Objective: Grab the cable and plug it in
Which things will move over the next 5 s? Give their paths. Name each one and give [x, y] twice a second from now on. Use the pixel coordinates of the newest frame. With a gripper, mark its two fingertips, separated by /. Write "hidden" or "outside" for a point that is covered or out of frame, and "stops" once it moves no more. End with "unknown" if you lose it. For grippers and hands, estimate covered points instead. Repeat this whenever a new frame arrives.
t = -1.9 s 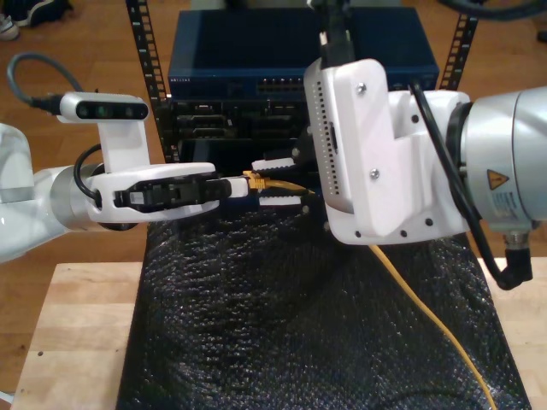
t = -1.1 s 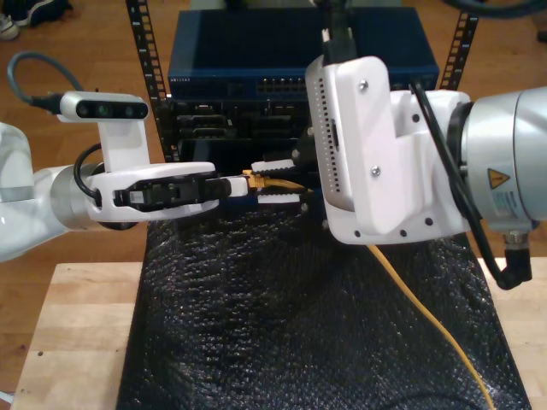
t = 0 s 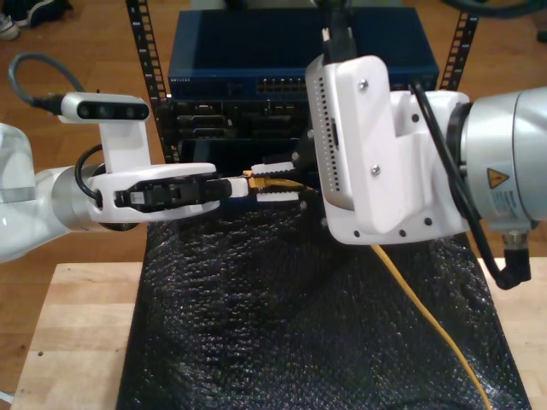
yellow ethernet cable: [389, 265] [393, 262] [392, 262] [384, 261] [439, 259] [493, 258] [504, 272] [507, 281] [507, 288] stops
robot's left gripper: [248, 194]/[241, 195] [249, 194]/[241, 195] [257, 195]/[223, 197] [260, 184]/[206, 189] [240, 155]/[205, 162] [208, 185]/[189, 209] [132, 249]/[104, 297] outside outside outside outside
robot's right gripper: [269, 191]/[266, 173] [267, 191]/[265, 180] [267, 191]/[265, 181] [257, 182]/[256, 172] [349, 150]/[349, 141] [426, 193]/[427, 186] [428, 224]/[429, 217] [431, 235]/[432, 228] [433, 247]/[433, 240] [436, 261]/[436, 254] [442, 263]/[442, 256]

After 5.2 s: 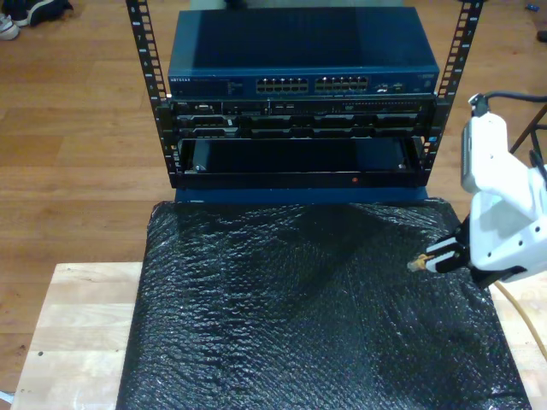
yellow ethernet cable: [503, 290] [501, 293] [505, 287] [511, 275] [519, 255] [497, 259] [484, 254] [479, 248] [474, 242] [468, 240] [463, 246]
robot's right gripper: [441, 267]/[442, 260] [441, 272]/[441, 265] [441, 276]/[442, 269] [449, 245]/[451, 239] [461, 200]/[463, 193] [436, 189]/[436, 182] [419, 168]/[420, 161] [420, 151]/[421, 145] [399, 130]/[399, 123] [366, 135]/[365, 128] [350, 136]/[350, 129]

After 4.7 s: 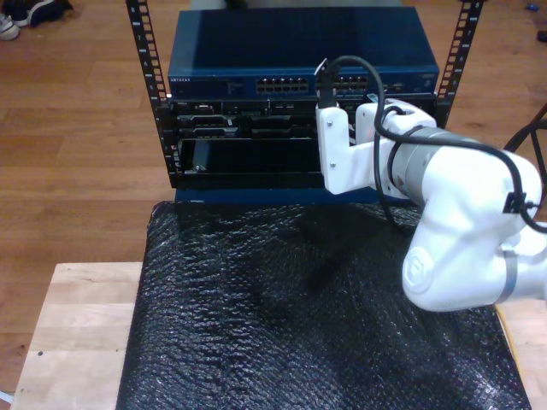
yellow ethernet cable: [466, 241] [462, 249] [460, 252] [462, 254] [458, 245] [460, 239] [463, 237] [464, 235] [466, 234] [463, 233] [460, 232]
robot's right gripper: [356, 131]/[355, 124] [353, 136]/[352, 130] [352, 135]/[352, 130] [353, 139]/[353, 133] [347, 121]/[347, 116] [365, 118]/[366, 113] [375, 111]/[376, 106] [383, 109]/[383, 105] [383, 107]/[384, 102] [379, 100]/[380, 95] [374, 102]/[375, 97]

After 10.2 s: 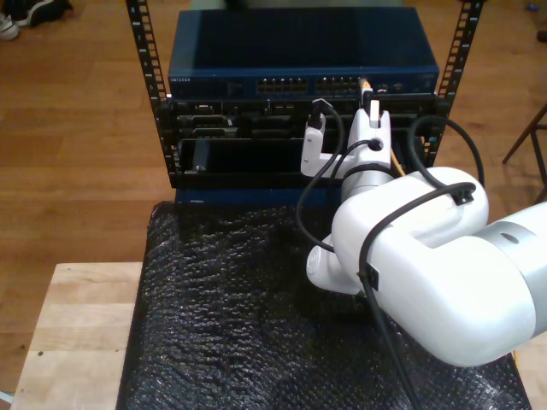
robot's right gripper: [369, 101]/[370, 97] [369, 99]/[369, 95] [370, 93]/[371, 89] [373, 94]/[374, 89] [375, 101]/[377, 89] [362, 125]/[365, 106] [371, 129]/[377, 97] [458, 131]/[468, 86] outside outside outside

